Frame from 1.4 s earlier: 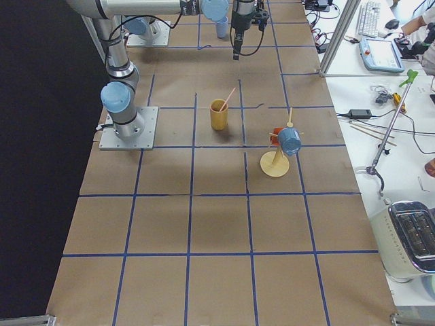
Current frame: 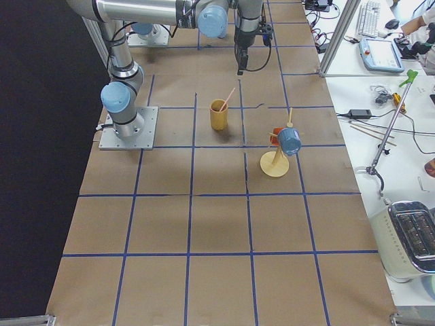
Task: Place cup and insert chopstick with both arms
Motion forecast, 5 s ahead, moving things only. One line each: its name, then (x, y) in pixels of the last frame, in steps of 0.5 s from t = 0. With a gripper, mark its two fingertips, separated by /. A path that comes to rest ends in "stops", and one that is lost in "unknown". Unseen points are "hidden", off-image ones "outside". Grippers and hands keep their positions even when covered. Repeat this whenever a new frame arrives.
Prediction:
light blue cup: (222, 28) hidden hidden hidden hidden (233, 36) hidden hidden (239, 66) stops
pink chopstick: (225, 103) (225, 103) (225, 103) (224, 104) (223, 104) (224, 101) (227, 89) (229, 75) (231, 62) (241, 52) (249, 42)
right gripper: (240, 75)/(240, 71) (238, 85)/(238, 81) (237, 96)/(236, 91) (236, 96)/(234, 92) (235, 94)/(234, 92) (236, 88)/(236, 86) (243, 75)/(242, 73) (247, 63)/(247, 61) (251, 51)/(251, 49) (260, 41)/(260, 39) (267, 30)/(267, 28)
left gripper: outside outside (222, 22)/(222, 19) (226, 26)/(226, 22) (230, 29)/(230, 26) (233, 32)/(233, 29) outside outside (243, 44)/(243, 40) outside outside

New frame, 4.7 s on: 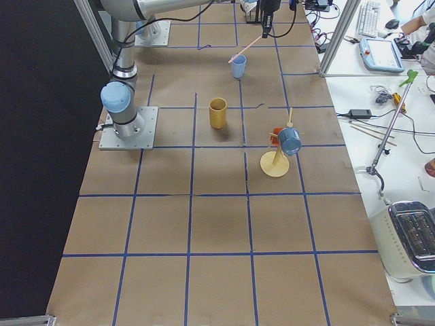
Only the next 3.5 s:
pink chopstick: (246, 49) (251, 38) (249, 43) (247, 50) (246, 55) stops
right gripper: (264, 38)/(264, 36) (268, 25)/(268, 23) (266, 31)/(266, 29) (263, 39)/(263, 37) (262, 45)/(262, 42) (263, 46)/(263, 42) (263, 43)/(263, 40) (248, 54)/(248, 50)

